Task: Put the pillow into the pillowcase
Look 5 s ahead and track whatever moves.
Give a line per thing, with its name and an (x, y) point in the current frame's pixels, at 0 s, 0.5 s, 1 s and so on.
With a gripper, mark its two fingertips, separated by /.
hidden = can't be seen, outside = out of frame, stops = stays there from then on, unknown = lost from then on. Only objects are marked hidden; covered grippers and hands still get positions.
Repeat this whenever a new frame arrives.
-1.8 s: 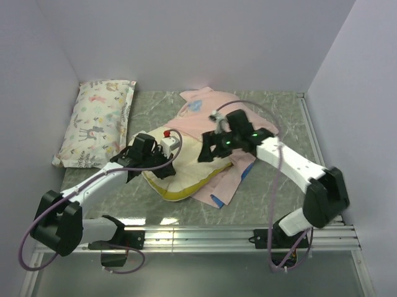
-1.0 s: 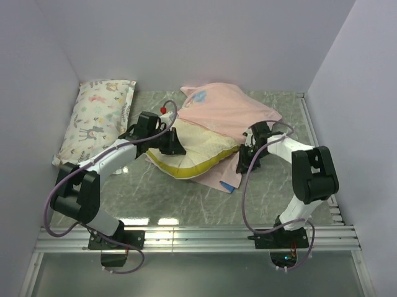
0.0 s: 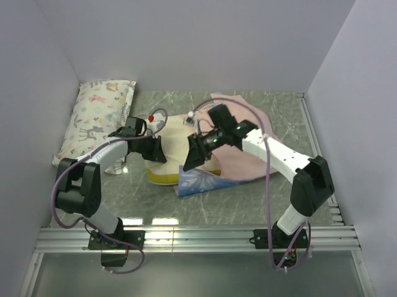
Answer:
cream pillow with yellow edge: (202, 147) (191, 142) (191, 142) (191, 142) (189, 141) (187, 142) (188, 143) (187, 152) (200, 149) (213, 151) (197, 145)
pink pillowcase: (231, 144) (218, 143) (218, 143) (218, 143) (228, 143) (230, 144) (224, 140) (222, 155) (230, 150) (239, 142) (218, 129)
robot's left gripper: (166, 161)/(166, 161) (149, 154)/(149, 154) (148, 153)/(148, 153) (148, 153)/(148, 153) (146, 152)/(146, 152) (144, 153)/(144, 153) (147, 163)/(147, 163) (137, 167)/(137, 167) (172, 169)/(172, 169) (189, 177)/(190, 179) (184, 168)/(190, 175)
robot's right gripper: (184, 169)/(187, 166) (270, 144)/(275, 144) (271, 154)/(279, 154) (267, 150)/(267, 150) (304, 141)/(304, 141) (328, 122)/(328, 122) (304, 125)/(304, 125) (302, 175)/(314, 170) (245, 120)/(255, 116) (243, 147)/(253, 145) (234, 135)/(245, 133)

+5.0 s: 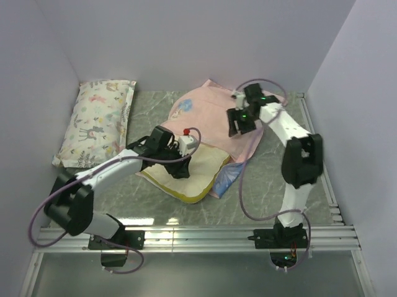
cream pillow with yellow edge: (197, 145) (197, 146) (200, 144) (202, 132) (203, 130) (202, 146) (206, 157) (209, 157) (214, 155) (215, 145) (212, 142)
pink pillowcase: (218, 129) (219, 127) (219, 127) (225, 128) (232, 132) (239, 139) (244, 141) (240, 140) (236, 142) (243, 141) (242, 140)
robot's left gripper: (185, 170)/(189, 176) (199, 157)/(209, 169) (209, 162)/(209, 162) (199, 136)/(199, 136) (189, 153)/(189, 153) (196, 163)/(196, 163) (172, 148)/(184, 152) (159, 184)/(173, 176) (181, 154)/(181, 154) (168, 141)/(179, 141) (194, 163)/(199, 183)
robot's right gripper: (230, 135)/(240, 133) (247, 140)/(257, 144) (245, 154)/(245, 154) (219, 152)/(219, 152) (217, 170)/(223, 171) (241, 126)/(248, 125) (211, 158)/(222, 152) (211, 158)/(211, 158) (186, 158)/(186, 158) (213, 159)/(223, 156) (246, 166)/(260, 168)

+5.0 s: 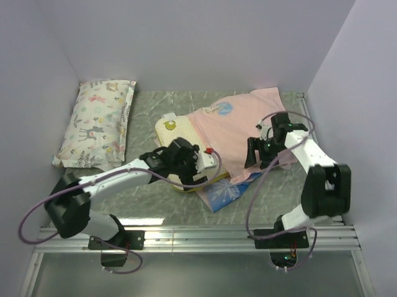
cream pillow with yellow edge: (212, 142) (202, 134) (206, 129) (206, 124) (213, 135) (218, 144) (221, 147) (228, 150) (238, 151) (242, 152) (246, 153)
pink pillowcase: (242, 140) (221, 126) (223, 126) (222, 127) (240, 132) (241, 140) (240, 136) (240, 135) (243, 137) (243, 140) (245, 144)
robot's left gripper: (194, 163)/(199, 183) (205, 169)/(205, 169) (206, 155)/(206, 155) (202, 127)/(202, 127) (203, 169)/(203, 169) (203, 172)/(208, 180) (164, 144)/(171, 146) (197, 187)/(201, 193) (172, 133)/(181, 134) (172, 134)/(183, 130) (190, 143)/(197, 137)
robot's right gripper: (246, 166)/(260, 168) (237, 128)/(250, 130) (238, 158)/(252, 164) (207, 154)/(207, 154) (220, 169)/(220, 169) (234, 133)/(248, 129) (225, 160)/(238, 154) (227, 139)/(241, 131) (216, 178)/(228, 166) (214, 173)/(215, 171) (231, 149)/(231, 149)

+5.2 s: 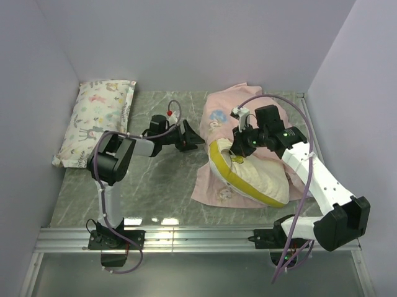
cream pillow with yellow edge: (248, 153) (249, 155) (239, 151) (233, 151) (232, 150) (232, 149) (219, 141) (215, 143) (205, 142) (196, 156) (189, 164)
pink pillowcase: (246, 145) (244, 147) (234, 151) (226, 144) (225, 143) (223, 141) (203, 134) (200, 137) (193, 139) (186, 158) (179, 165)
robot's left gripper: (197, 147)/(204, 141) (208, 149)/(208, 149) (196, 168)/(196, 168) (174, 153)/(181, 158) (202, 147)/(209, 161) (207, 155)/(207, 155) (208, 158)/(208, 158) (214, 160)/(214, 160) (241, 155)/(241, 155) (232, 178)/(232, 178) (215, 125)/(224, 131)
robot's right gripper: (231, 151)/(231, 151) (234, 155)/(234, 155) (221, 154)/(221, 154) (216, 171)/(226, 163) (247, 172)/(259, 165) (249, 173)/(257, 167) (243, 138)/(259, 137) (248, 167)/(261, 176) (241, 152)/(241, 152) (231, 153)/(231, 153) (230, 165)/(230, 165)

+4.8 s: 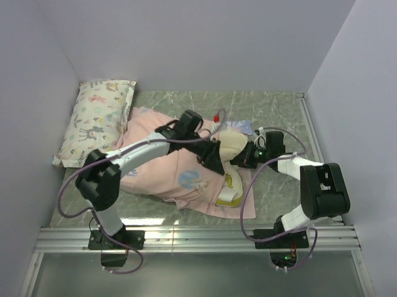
cream pillow with yellow edge: (189, 163) (189, 165) (189, 167) (190, 163) (193, 158) (195, 155) (193, 159) (190, 169) (186, 172) (185, 172) (189, 176)
pink pillowcase: (180, 165) (179, 166) (178, 167) (181, 158) (180, 153) (178, 149) (177, 154) (170, 171) (168, 177) (167, 177) (171, 177)
robot's left gripper: (221, 170)/(224, 173) (210, 126)/(224, 131) (210, 133)/(212, 134) (239, 130)/(239, 130) (226, 126)/(234, 125) (173, 165)/(186, 171) (204, 183)/(204, 183) (212, 182)/(214, 186) (167, 124)/(182, 127) (176, 137)/(182, 137) (220, 137)/(220, 137)
robot's right gripper: (230, 162)/(230, 162) (230, 166)/(230, 166) (228, 168)/(228, 168) (225, 167)/(225, 167) (228, 161)/(228, 161) (228, 159)/(238, 164) (224, 174)/(224, 174) (225, 169)/(225, 169) (232, 146)/(244, 148) (223, 145)/(227, 147) (218, 150)/(218, 150)

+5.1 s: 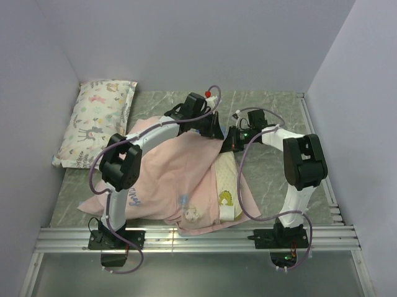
cream pillow with yellow edge: (189, 177) (187, 180) (185, 182) (187, 178) (188, 173) (190, 168) (191, 167) (192, 166) (192, 162) (192, 156) (192, 162)
pink pillowcase: (171, 178) (160, 184) (159, 186) (163, 180) (167, 172) (171, 164) (172, 163) (172, 163) (174, 159) stops
robot's left gripper: (224, 138)/(224, 138) (167, 126)/(175, 126) (193, 118)/(206, 123) (203, 147)/(203, 147) (224, 127)/(224, 127) (225, 132)/(225, 131) (217, 120)/(226, 120) (226, 142)/(228, 142) (241, 134)/(245, 131) (181, 98)/(195, 100) (204, 126)/(210, 127)
robot's right gripper: (218, 152)/(218, 152) (219, 157)/(219, 157) (217, 158)/(217, 158) (216, 159)/(216, 159) (213, 150)/(213, 150) (219, 149)/(226, 151) (229, 160)/(240, 167) (227, 162)/(227, 162) (227, 158)/(227, 158) (228, 149)/(241, 150) (227, 164)/(232, 166)

